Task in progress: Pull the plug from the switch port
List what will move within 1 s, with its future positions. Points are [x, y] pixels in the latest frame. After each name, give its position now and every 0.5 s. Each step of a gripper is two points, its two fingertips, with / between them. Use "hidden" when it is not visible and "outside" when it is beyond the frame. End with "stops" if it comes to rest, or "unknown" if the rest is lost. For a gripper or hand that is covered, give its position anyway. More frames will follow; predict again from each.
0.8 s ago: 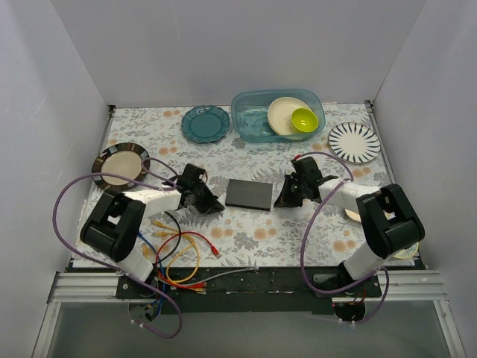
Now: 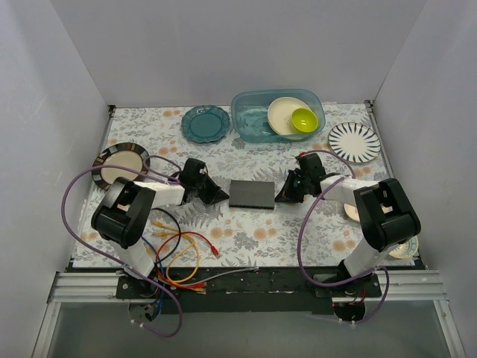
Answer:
dark gray network switch: [252, 194] [254, 201] [256, 205]
robot's left gripper: [229, 197]/[229, 196] [231, 212]/[232, 211] [230, 213]/[233, 210]

